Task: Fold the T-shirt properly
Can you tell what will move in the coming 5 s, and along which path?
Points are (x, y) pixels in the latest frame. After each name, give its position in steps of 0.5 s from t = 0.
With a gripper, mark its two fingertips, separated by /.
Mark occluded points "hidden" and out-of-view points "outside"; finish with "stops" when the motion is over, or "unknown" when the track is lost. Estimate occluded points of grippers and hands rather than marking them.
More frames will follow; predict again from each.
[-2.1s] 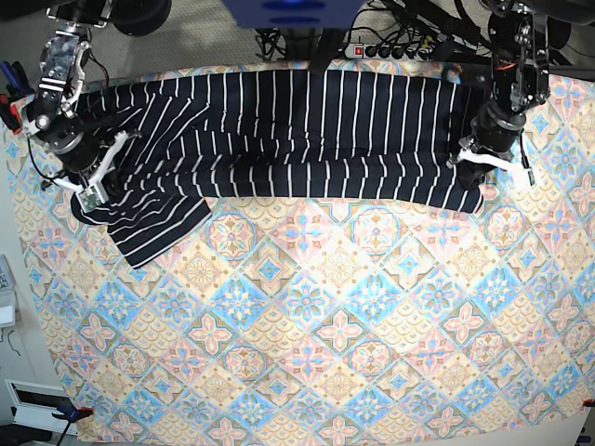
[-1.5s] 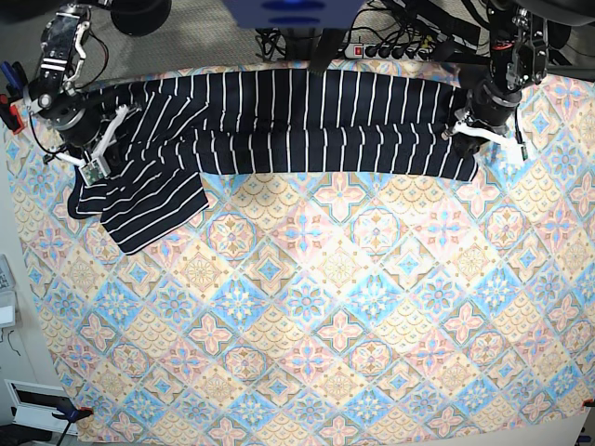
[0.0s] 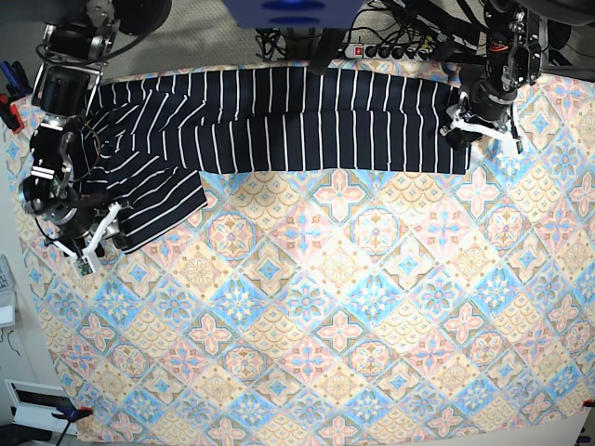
robot's left gripper: (458, 136)/(445, 142) (459, 136)/(446, 142) (459, 137)/(446, 143) (459, 141)/(446, 147) (458, 142)/(445, 148) (458, 142)/(445, 148) (458, 142)/(445, 148) (458, 148)/(445, 154) (458, 148)/(445, 154) (459, 152)/(446, 158) (467, 148)/(455, 154)
robot's right gripper: (119, 232)/(100, 239) (135, 212)/(118, 218) (139, 211)/(122, 218) (132, 216)/(114, 221) (123, 224)/(106, 228) (130, 215)/(113, 220) (123, 215)/(121, 216) (102, 201)/(101, 202) (67, 154)/(65, 155) (88, 130)/(75, 137) (121, 153)/(105, 161)

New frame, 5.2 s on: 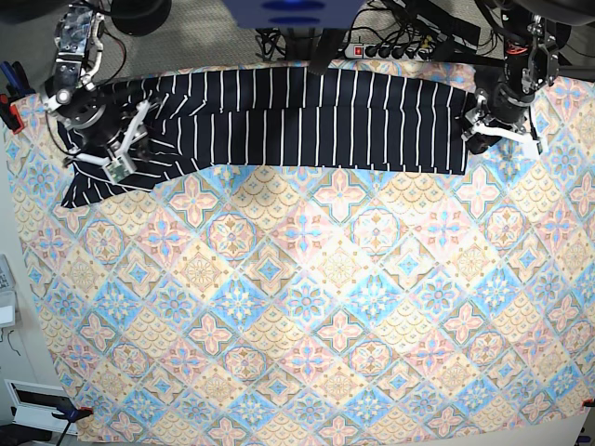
navy white-striped T-shirt: (256, 125) (256, 125) (256, 125) (256, 125) (254, 125) (267, 131) (282, 135) (291, 137) (276, 137) (262, 136) (251, 136)
robot's left gripper: (474, 140)/(462, 147) (474, 138)/(460, 145) (468, 129)/(452, 133) (463, 130)/(448, 134) (437, 127)/(436, 127) (475, 150)/(474, 151) (511, 166)/(510, 167) (436, 158)/(435, 159) (357, 148)/(356, 148) (317, 150)/(316, 150) (299, 139)/(297, 139)
robot's right gripper: (140, 146)/(125, 155) (153, 129)/(139, 138) (154, 130)/(139, 139) (154, 130)/(139, 139) (154, 130)/(139, 139) (156, 129)/(142, 139) (174, 134)/(159, 145) (168, 123)/(165, 126) stops

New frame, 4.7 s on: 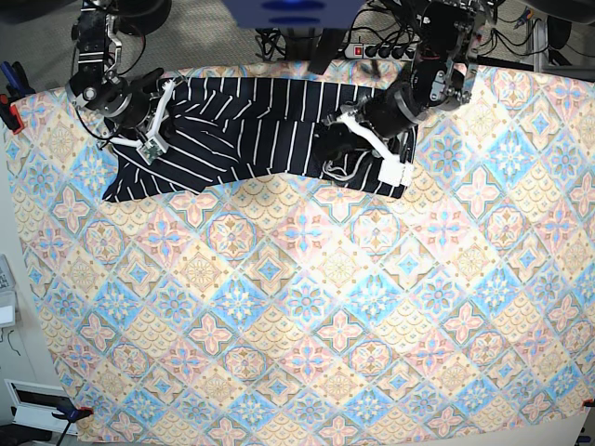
navy white-striped T-shirt: (256, 136) (250, 136) (250, 136) (250, 136) (250, 136) (250, 136) (249, 136) (248, 137) (281, 145) stops
robot's left gripper: (314, 146)/(312, 145) (298, 141)/(297, 140) (302, 133)/(285, 119) (402, 166)/(382, 154) (416, 153)/(398, 146) (406, 138)/(388, 133) (389, 133)/(372, 127) (367, 123)/(364, 122) (402, 143)/(399, 142) stops
robot's right gripper: (166, 124)/(163, 126) (165, 125)/(162, 128) (165, 126)/(162, 128) (165, 130)/(162, 133) (166, 129)/(163, 132) (165, 129)/(162, 132) (165, 129)/(162, 131) (165, 130)/(162, 132) (134, 129)/(121, 136) (149, 148)/(127, 158) (160, 129)/(140, 135)

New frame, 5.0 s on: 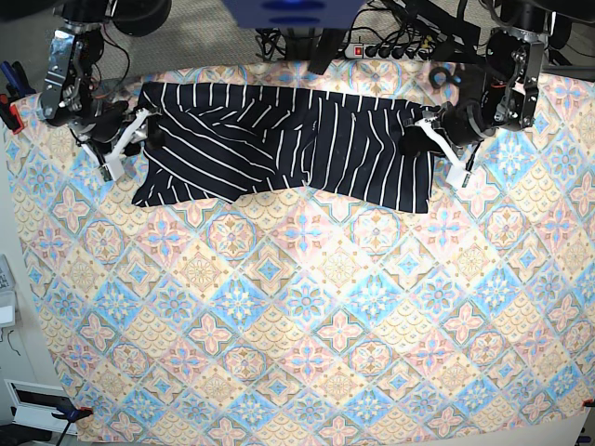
navy white-striped T-shirt: (283, 146) (283, 146) (284, 145) (272, 146) (267, 155) (272, 169) (281, 180) (299, 177) (314, 172) (312, 168) (311, 165)
robot's left gripper: (403, 143)/(400, 142) (402, 143)/(399, 143) (402, 144)/(399, 143) (401, 144)/(398, 144) (363, 148)/(361, 148) (337, 160)/(335, 159) (346, 158)/(341, 157) (352, 156)/(348, 155) (362, 155)/(348, 152) (367, 158)/(352, 155) (377, 160)/(362, 156)
robot's right gripper: (160, 129)/(140, 135) (170, 130)/(151, 134) (191, 127)/(174, 132) (190, 122)/(187, 122) (134, 177)/(131, 178) (173, 207)/(170, 209) (258, 188)/(255, 190) (315, 170)/(313, 173) (333, 155)/(327, 167) (327, 166)/(317, 185) (230, 201)/(221, 209)

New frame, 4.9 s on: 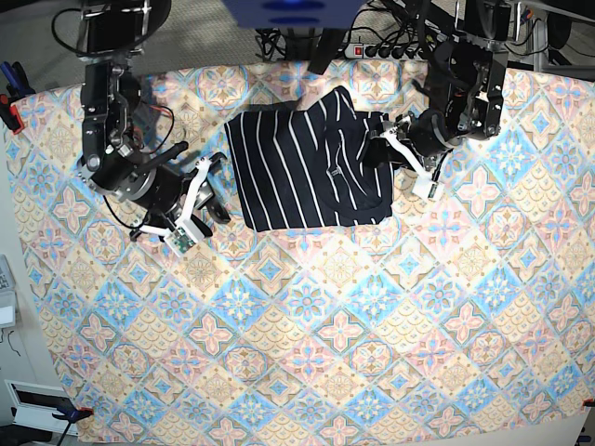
navy white-striped T-shirt: (311, 165) (311, 165) (311, 165) (311, 165) (311, 165) (313, 170) (304, 190) (301, 193) (301, 193) (301, 193) (294, 205)
robot's left gripper: (379, 157)/(364, 153) (397, 162)/(387, 158) (353, 120)/(353, 120) (323, 88)/(323, 88) (321, 81)/(320, 81) (349, 122)/(349, 122) (357, 185)/(357, 185) (381, 200)/(381, 200) (409, 180)/(399, 179) (349, 146)/(347, 145) (331, 191)/(329, 191)
robot's right gripper: (225, 206)/(211, 218) (265, 184)/(261, 189) (258, 223)/(254, 228) (250, 229)/(246, 234) (258, 213)/(254, 218) (237, 195)/(234, 200) (233, 152)/(230, 157) (212, 167)/(209, 173) (233, 188)/(229, 194) (213, 201)/(209, 205) (241, 162)/(238, 167)

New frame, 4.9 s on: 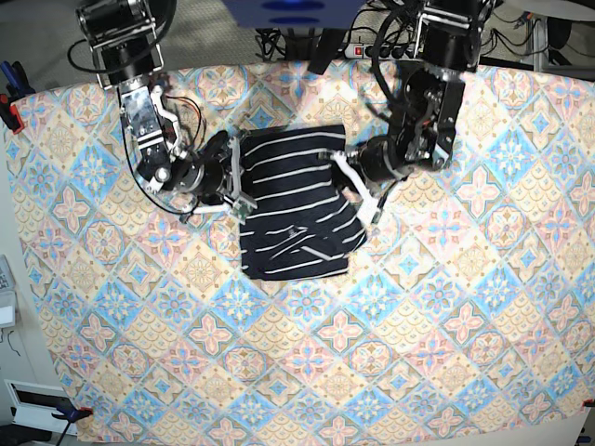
navy white-striped T-shirt: (297, 203) (285, 210) (282, 214) (282, 218) (244, 237) (192, 257) (181, 261) stops
robot's left gripper: (333, 174)/(331, 173) (341, 212)/(340, 212) (415, 191)/(414, 190) (422, 179)/(420, 179) (421, 178)/(420, 177) (421, 177)/(420, 177) (419, 171)/(418, 171) (429, 111)/(428, 110) (430, 40)/(429, 40) outside outside
robot's right gripper: (240, 174)/(236, 179) (215, 181)/(210, 186) (309, 166)/(306, 173) (325, 155)/(322, 160) (258, 189)/(255, 193) (201, 197)/(197, 201) (175, 195)/(171, 199) (128, 126)/(123, 129) (101, 33)/(95, 35) outside outside

